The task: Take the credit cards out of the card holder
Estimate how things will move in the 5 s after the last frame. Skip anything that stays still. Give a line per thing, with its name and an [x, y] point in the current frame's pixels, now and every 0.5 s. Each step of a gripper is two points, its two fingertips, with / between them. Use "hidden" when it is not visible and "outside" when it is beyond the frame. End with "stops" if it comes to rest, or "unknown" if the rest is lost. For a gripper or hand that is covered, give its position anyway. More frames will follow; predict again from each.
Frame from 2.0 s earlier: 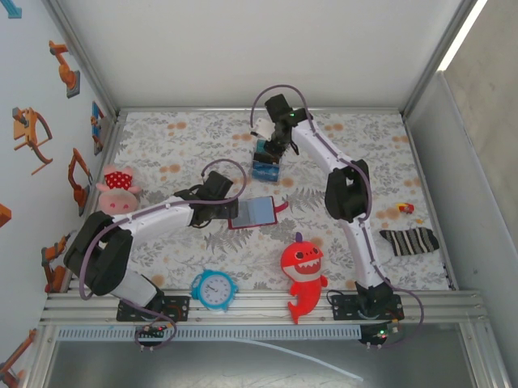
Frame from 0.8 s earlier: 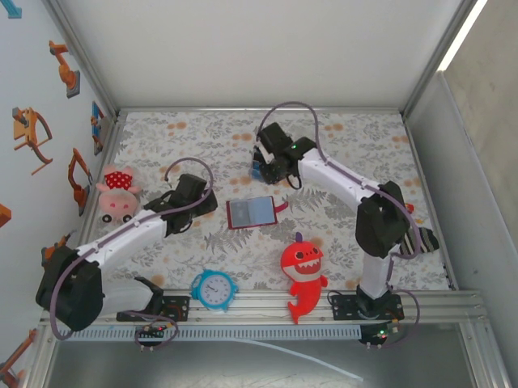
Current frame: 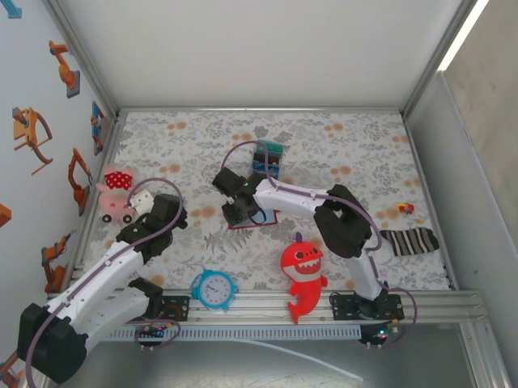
robot's left gripper: [146, 222]/[170, 203] [144, 225]/[168, 207] [144, 226]/[168, 207] [144, 226]/[168, 207] [143, 224]/[167, 205] [144, 220]/[168, 202] [157, 212]/[184, 198] [181, 205]/[209, 198] [201, 210]/[228, 207] [205, 212]/[232, 211] [205, 213]/[232, 212]
robot's right gripper: [229, 217]/[238, 212] [229, 220]/[240, 214] [229, 220]/[240, 215] [232, 219]/[239, 215] [236, 213]/[240, 210] [247, 210]/[254, 207] [260, 210]/[268, 207] [264, 207]/[270, 205] [259, 204]/[264, 204] [250, 207]/[254, 207] [245, 209]/[249, 209]

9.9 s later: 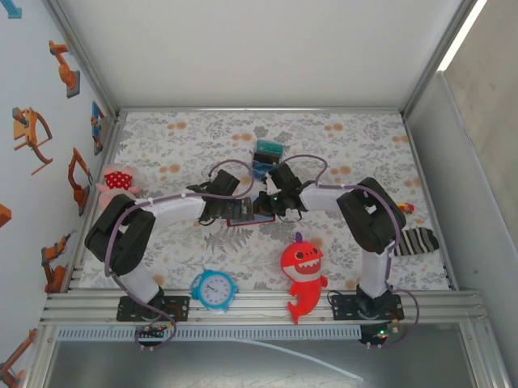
black credit card: [244, 209] [245, 209] [245, 209] [245, 209] [245, 209] [245, 208] [247, 208] [251, 207] [256, 204] [261, 201] [268, 171]
robot's right gripper: [251, 209]/[251, 209] [249, 206]/[253, 208] [248, 207]/[252, 209] [245, 206]/[249, 208] [245, 207]/[248, 208] [245, 207]/[245, 207] [250, 206]/[250, 206] [255, 208]/[255, 208] [258, 209]/[258, 209] [262, 198]/[262, 198] [269, 170]/[269, 170]

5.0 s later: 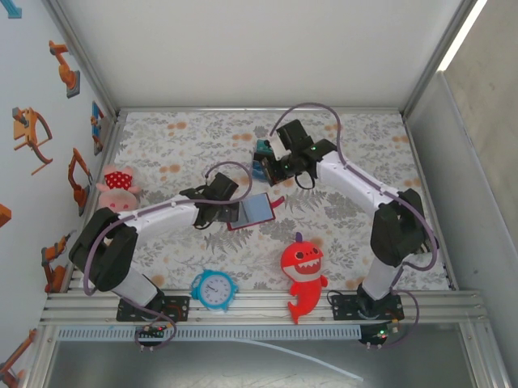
black credit card: [268, 171] [265, 162] [263, 158] [263, 158] [264, 158] [264, 158] [265, 158] [266, 159] [266, 159] hidden [266, 159]
robot's left gripper: [204, 207]/[231, 208] [207, 211]/[234, 212] [205, 213]/[232, 215] [202, 211]/[229, 213] [201, 210]/[228, 213] [200, 210]/[228, 213] [200, 211]/[227, 214] [200, 210]/[227, 213] [186, 204]/[215, 200] [169, 213]/[196, 202] [154, 225]/[178, 207]
robot's right gripper: [269, 169]/[269, 169] [271, 155]/[271, 155] [271, 152]/[271, 152] [269, 154]/[269, 154] [268, 151]/[268, 151] [268, 154]/[268, 154] [269, 153]/[270, 150] [270, 148]/[271, 145] [274, 155]/[277, 152] [252, 193]/[259, 188] [232, 216]/[240, 211]

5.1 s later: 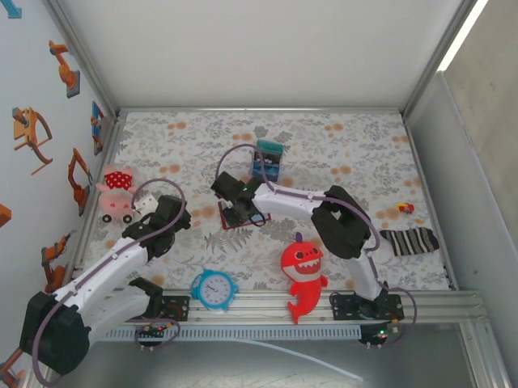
robot's right gripper: [229, 218]/[237, 213] [217, 219]/[232, 209] [220, 221]/[233, 213] [223, 220]/[233, 213] [221, 220]/[232, 213] [224, 221]/[236, 213] [225, 218]/[233, 214] [226, 217]/[232, 213] [224, 214]/[236, 208] [227, 220]/[239, 213] [228, 219]/[239, 213]

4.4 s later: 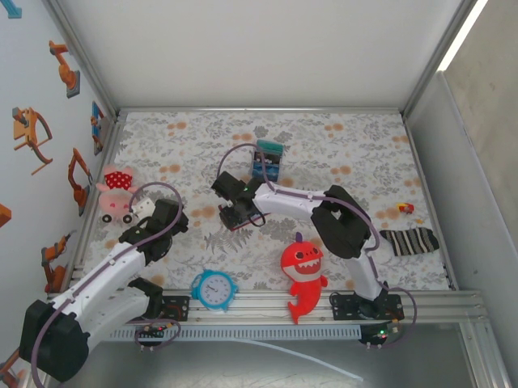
red card holder: [246, 208] [246, 207] [246, 206] [248, 205] [253, 204] [254, 203] [256, 204] [256, 208] stops
black credit card: hidden hidden [236, 211] [239, 210] [243, 208] stops
robot's left gripper: [149, 230]/[172, 212] [150, 229]/[174, 211] [151, 229]/[174, 211] [151, 229]/[174, 211] [151, 227]/[174, 210] [152, 226]/[176, 209] [171, 214]/[197, 202] [199, 205]/[226, 199] [203, 210]/[230, 206] [209, 211]/[235, 206] [208, 215]/[234, 211]
robot's right gripper: [226, 219]/[239, 211] [228, 219]/[239, 213] [229, 218]/[238, 213] [233, 214]/[241, 211] [243, 209]/[251, 205] [257, 202]/[265, 199] [271, 202]/[276, 201] [269, 211]/[274, 210] [270, 212]/[275, 212] [257, 207]/[261, 207] [246, 210]/[250, 210]

